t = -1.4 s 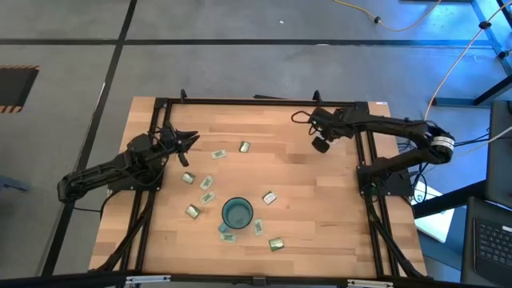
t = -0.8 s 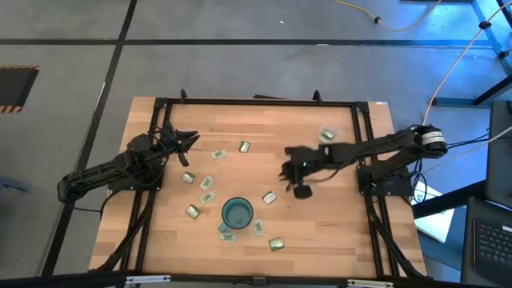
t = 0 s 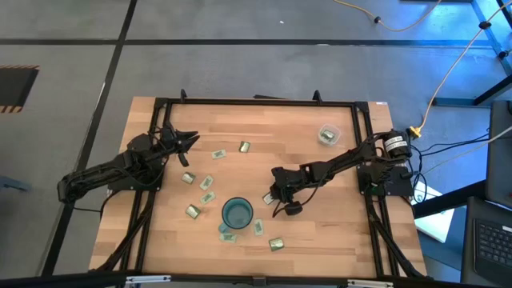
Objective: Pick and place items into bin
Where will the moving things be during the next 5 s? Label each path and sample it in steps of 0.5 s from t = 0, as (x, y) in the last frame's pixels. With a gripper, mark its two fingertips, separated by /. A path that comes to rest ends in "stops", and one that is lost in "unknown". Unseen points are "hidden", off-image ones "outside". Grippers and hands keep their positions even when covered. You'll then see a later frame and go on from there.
robot's left gripper: (198, 133)/(200, 136) (198, 133)/(200, 136) (198, 133)/(200, 136) (198, 133)/(200, 136) (198, 133)/(200, 136) (200, 135)/(201, 138) (200, 133)/(202, 140) (182, 145)/(186, 148) (174, 147)/(179, 151) (174, 148)/(178, 151) (173, 152)/(176, 154)
robot's right gripper: (273, 199)/(272, 196) (274, 195)/(273, 194) (303, 151)/(303, 151) (332, 134)/(332, 134) (330, 138)/(330, 138) (323, 130)/(328, 126) (299, 140)/(302, 135) stops

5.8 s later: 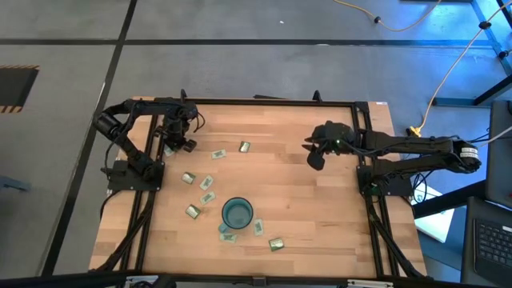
small pale green packet: (169, 150) (170, 145) hidden (249, 162) (260, 172) (263, 171) (268, 168) (274, 162) hidden hidden hidden
robot's left gripper: (173, 152)/(174, 153) (177, 147)/(177, 147) (218, 143)/(218, 143) (251, 163)/(250, 163) (259, 174)/(259, 174) (261, 171)/(261, 171) (264, 168)/(264, 168) (260, 156)/(258, 161) (246, 147)/(246, 152) (243, 152)/(243, 156) (243, 151)/(243, 156)
robot's right gripper: (302, 146)/(305, 141) (301, 150)/(304, 145) (297, 152)/(298, 146) (277, 161)/(277, 154) (270, 171)/(269, 164) (270, 173)/(269, 166) (270, 172)/(269, 170) (285, 152)/(285, 152) (331, 138)/(331, 138) (328, 137)/(329, 137) (332, 131)/(337, 128)

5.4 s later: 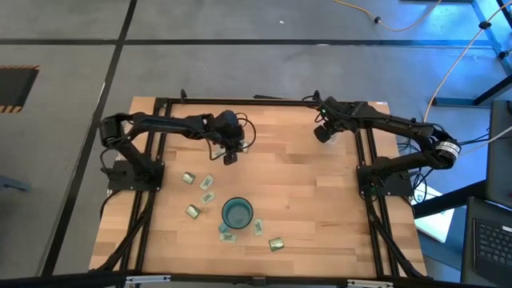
small silver-green packet: (244, 146) hidden hidden hidden (275, 148) (277, 147) (276, 148) (278, 147) (284, 145) hidden hidden
robot's left gripper: (243, 147)/(243, 151) (243, 146)/(243, 150) (242, 149)/(242, 149) (258, 143)/(258, 143) (274, 150)/(274, 150) (277, 149)/(277, 149) (278, 150)/(278, 150) (278, 150)/(278, 152) (263, 149)/(263, 155) (233, 148)/(233, 153) (226, 153)/(227, 158)
robot's right gripper: (330, 126)/(334, 122) (329, 126)/(334, 122) (327, 127)/(332, 124) (290, 134)/(292, 130) (280, 147)/(282, 138) (278, 150)/(281, 140) (279, 148)/(281, 144) (280, 146)/(280, 146) (292, 139)/(292, 138) (324, 129)/(324, 129) (327, 132)/(328, 132)

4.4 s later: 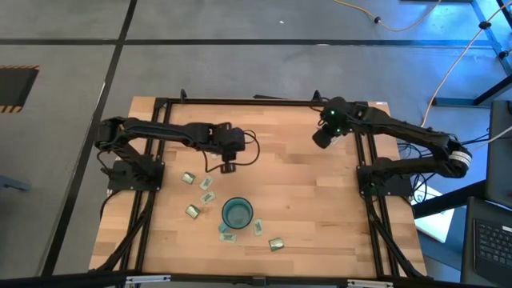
small pale green packet: (218, 154) (218, 154) (218, 154) (218, 154) (219, 153) (220, 152) (224, 148) (248, 138) (257, 132) stops
robot's left gripper: (235, 147)/(236, 153) (228, 152)/(229, 156) (215, 155)/(216, 160) (213, 154)/(215, 158) (214, 153)/(216, 157) (212, 155)/(214, 158) (218, 152)/(218, 152) (246, 138)/(246, 138) (256, 134)/(256, 134) (258, 130)/(258, 130) (259, 130)/(259, 130)
robot's right gripper: (322, 131)/(322, 130) (327, 131)/(327, 131) (330, 129)/(336, 125) (330, 127)/(337, 123) (330, 127)/(337, 123) (329, 128)/(336, 124) (325, 119)/(331, 115) (292, 127)/(295, 122) (274, 133)/(275, 127) (265, 130)/(267, 124) (266, 127)/(266, 125)

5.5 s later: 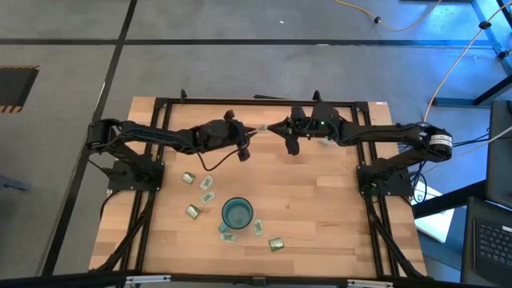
small pale green packet: (262, 129) (308, 129) (323, 133) (323, 133) (323, 133) (322, 134) (322, 134) (322, 134) (322, 134) (322, 134) hidden
small silver-green packet: (188, 178) (188, 178) (188, 178) (188, 178) (188, 178) (188, 178) hidden hidden hidden hidden (254, 172)
robot's left gripper: (256, 129)/(257, 132) (238, 145)/(240, 151) (221, 157)/(222, 161) (221, 157)/(222, 161) (221, 157)/(222, 161) (221, 157)/(222, 161) (197, 167)/(198, 171) (192, 173)/(193, 177) (191, 177)/(192, 181) (192, 177)/(192, 177) (238, 173)/(238, 173)
robot's right gripper: (268, 127)/(268, 127) (310, 128)/(310, 128) (326, 132)/(326, 132) (330, 129)/(330, 129) (332, 128)/(332, 128) (329, 130)/(331, 129) (330, 125)/(336, 122) (330, 124)/(336, 121) (330, 125)/(336, 121) (330, 123)/(336, 120) (312, 137)/(312, 130)

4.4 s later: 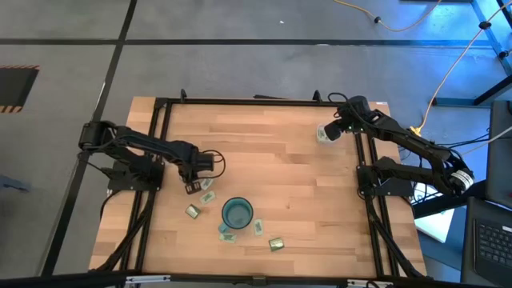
small silver-green packet: hidden hidden (257, 175) (264, 181) (264, 181) (265, 179) (274, 170) (286, 155) hidden hidden hidden
robot's left gripper: (191, 178)/(191, 178) (223, 172)/(223, 172) (259, 174)/(259, 175) (263, 183)/(263, 183) (264, 182)/(263, 182) (264, 178)/(264, 179) (266, 171)/(263, 175) (261, 158)/(258, 163) (246, 155)/(245, 161) (242, 158)/(242, 162) (242, 158)/(241, 162)
robot's right gripper: (330, 124)/(336, 121) (315, 128)/(318, 123) (300, 159)/(298, 150) (281, 178)/(277, 169) (270, 182)/(266, 173) (269, 182)/(268, 179) (272, 178)/(272, 178) (307, 140)/(307, 140) (323, 133)/(323, 133) (326, 133)/(326, 133) (325, 136)/(326, 136)

